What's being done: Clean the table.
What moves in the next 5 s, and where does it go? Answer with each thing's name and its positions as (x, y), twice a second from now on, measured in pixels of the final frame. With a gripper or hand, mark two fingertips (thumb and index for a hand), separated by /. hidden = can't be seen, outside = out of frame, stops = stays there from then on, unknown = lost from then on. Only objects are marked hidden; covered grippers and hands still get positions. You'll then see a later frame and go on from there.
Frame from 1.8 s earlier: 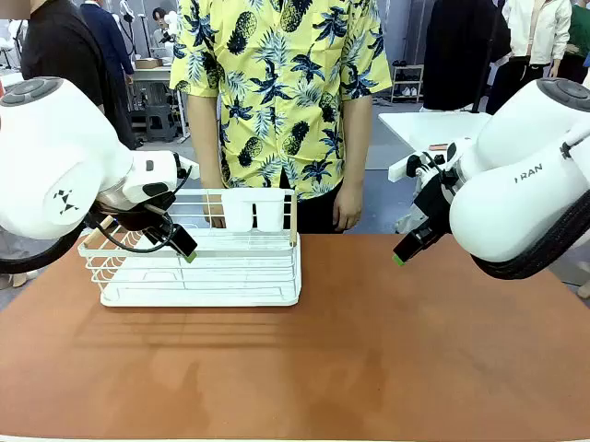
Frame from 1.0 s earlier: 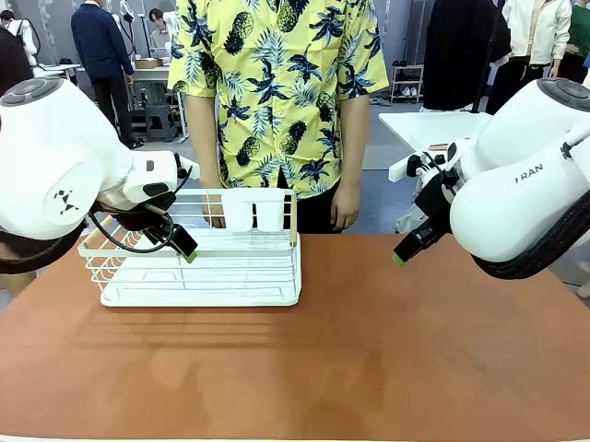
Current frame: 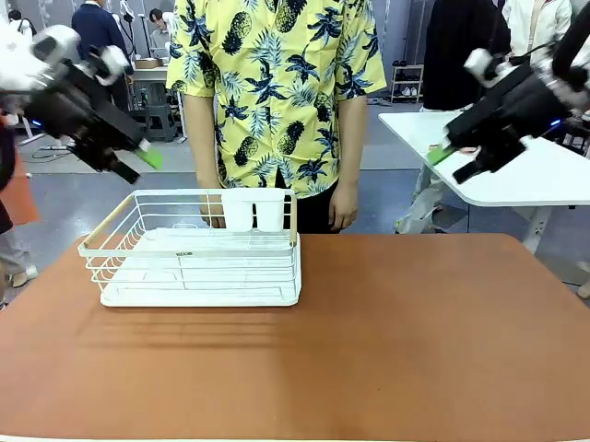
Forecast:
pink lint roller: (456, 146) (456, 146) (456, 146) (456, 146) (456, 146) (456, 146) (456, 146) (446, 141) (429, 133) (412, 125) (384, 124)
hand on the left: (224, 219)/(219, 228) (224, 219)/(219, 228) (224, 219)/(219, 228) (224, 219)/(220, 228) (225, 219)/(220, 228) (226, 219)/(221, 228) (243, 217)/(238, 227) (296, 193)/(291, 204) (365, 154)/(361, 167) (433, 116)/(431, 130) (376, 128)/(374, 140)
hand on the right: (330, 224)/(335, 230) (330, 223)/(334, 230) (330, 223)/(334, 230) (330, 221)/(334, 227) (331, 217)/(335, 223) (332, 213)/(336, 218) (383, 171)/(390, 172) (419, 135)/(428, 135) (423, 119)/(432, 123) (427, 103)/(436, 110) (378, 122)/(381, 133)
robot's left gripper: (176, 172)/(152, 181) (81, 120)/(87, 160) outside/(11, 157) outside outside stops
robot's right gripper: (452, 182)/(426, 167) (524, 166)/(520, 115) outside outside stops

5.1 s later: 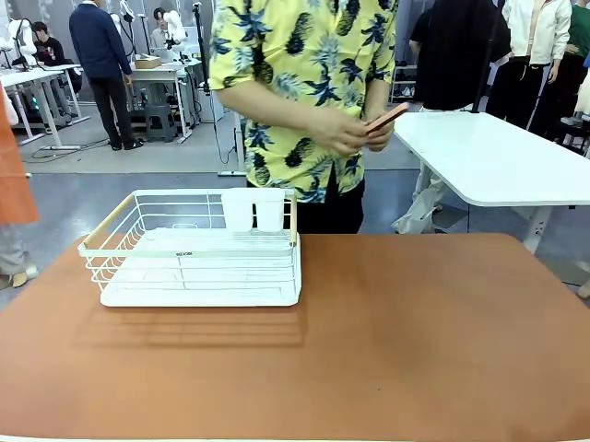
pink lint roller: (380, 123) (412, 150) (470, 166) (463, 163) (448, 157) (437, 154) (434, 155) (439, 160) stops
hand on the left: (366, 131)/(364, 143) (298, 173)/(292, 185) (227, 212)/(222, 222) (230, 212)/(227, 223) (224, 215)/(220, 226) (218, 218)/(213, 229) (219, 218)/(214, 229) (218, 218)/(213, 229) (219, 218)/(216, 229) stops
hand on the right: (368, 127)/(371, 138) (411, 145)/(427, 150) (466, 158)/(485, 162) (458, 157)/(477, 160) (445, 150)/(465, 155) (435, 146)/(455, 152) (433, 147)/(454, 152) (437, 152)/(458, 156) stops
robot's right gripper: outside outside outside outside (588, 157)/(563, 108) (529, 162)/(505, 115) (515, 160)/(495, 111) (496, 164)/(477, 116) (485, 171)/(467, 124) (477, 171)/(462, 132) (467, 159)/(461, 141)

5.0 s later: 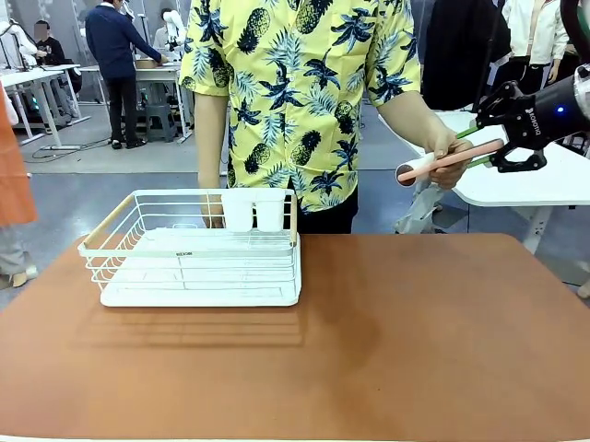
pink lint roller: (441, 163) (442, 161) (442, 161) (442, 162) (442, 162) (442, 162) (442, 162) (442, 162) (442, 162) (419, 183) (379, 217)
white wire dish rack: (194, 249) (194, 249) (194, 249) (194, 249) (194, 248) (194, 246) (211, 221) (239, 182) (265, 149) (276, 147) (283, 146)
hand on the left: (222, 218)/(218, 229) (222, 218)/(218, 229) (222, 218)/(218, 229) (216, 218)/(211, 229) (194, 215)/(189, 227) (150, 207)/(141, 225) (147, 186)/(137, 206) (171, 156)/(162, 176) (193, 135)/(185, 154) (204, 137)/(196, 158) (215, 134)/(208, 157)
hand on the right: (440, 155)/(460, 158) (440, 154)/(459, 159) (439, 162)/(456, 169) (415, 200)/(427, 209) (340, 219)/(345, 229) (304, 221)/(318, 244) (305, 203)/(320, 231) (331, 170)/(342, 199) (351, 142)/(360, 170) (352, 138)/(360, 162) (353, 138)/(360, 161)
robot's right gripper: (467, 159)/(461, 141) (464, 154)/(463, 150) (466, 158)/(462, 147) (466, 159)/(462, 148) (466, 159)/(462, 148) (466, 159)/(462, 148) (466, 159)/(462, 148) (466, 159)/(462, 148) (466, 159)/(462, 148) (456, 158)/(452, 147) (411, 186)/(406, 176)

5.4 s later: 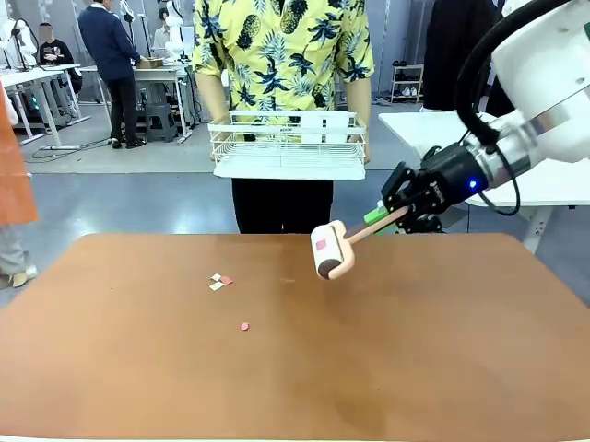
pink lint roller: (347, 244) (339, 247) (331, 251) (323, 254) (305, 256) (305, 262) (309, 285) (307, 302) (290, 305) (256, 307) (236, 308)
round pink paper scrap: (244, 326) (244, 326) (244, 326) (244, 326) (244, 326) (244, 326) (244, 326) (244, 326) (244, 326) (230, 314) hidden
robot's right gripper: (373, 232)/(367, 224) (375, 233)/(369, 225) (373, 239)/(368, 231) (346, 244)/(341, 236) (324, 244)/(319, 238) (326, 246)/(321, 240) (330, 281)/(324, 274) (334, 287)/(328, 281) (316, 293)/(309, 287) (282, 297)/(275, 290) (256, 300)/(249, 294)

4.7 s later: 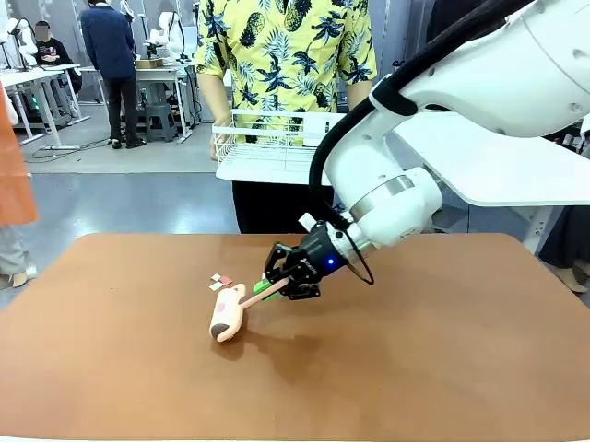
pink lint roller: (239, 308) (233, 308) (238, 270) (272, 256) (313, 237) (312, 240) (313, 240) (315, 241) (316, 244) (309, 258) (300, 271)
robot's right gripper: (266, 299)/(259, 292) (256, 300)/(250, 293) (262, 264)/(256, 256) (294, 247)/(288, 240) (335, 227)/(329, 221) (333, 231)/(328, 225) (334, 231)/(329, 225) (336, 231)/(331, 225) (337, 236)/(331, 229) (329, 250)/(324, 244) (321, 261)/(315, 255)

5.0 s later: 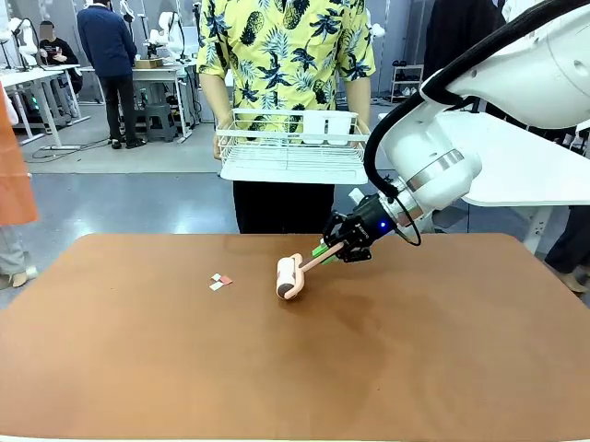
pink lint roller: (300, 271) (290, 272) (279, 272) (260, 273) (226, 275) (196, 277) (194, 277) (222, 253) (250, 229) (313, 222) (376, 215)
red paper scrap: (226, 280) (226, 280) (226, 280) (226, 280) hidden (183, 265) (178, 268) (201, 245) (225, 222) (285, 217) (346, 212)
hand on the left: (228, 133)/(220, 157) (227, 133)/(220, 158) (228, 134)/(221, 158) (228, 134)/(220, 158) (227, 134)/(219, 159) (226, 135)/(218, 160) (227, 136)/(219, 161) (228, 139)/(221, 164) (229, 143)/(222, 168) (225, 143)/(219, 168) (222, 144)/(215, 168)
robot's right gripper: (321, 261)/(315, 255) (312, 263)/(307, 256) (302, 263)/(296, 257) (282, 265)/(276, 259) (249, 268)/(244, 262) (218, 271)/(212, 264) (216, 268)/(210, 262) (234, 233)/(229, 226) (273, 220)/(268, 212) (342, 201)/(338, 193) (399, 200)/(394, 193)

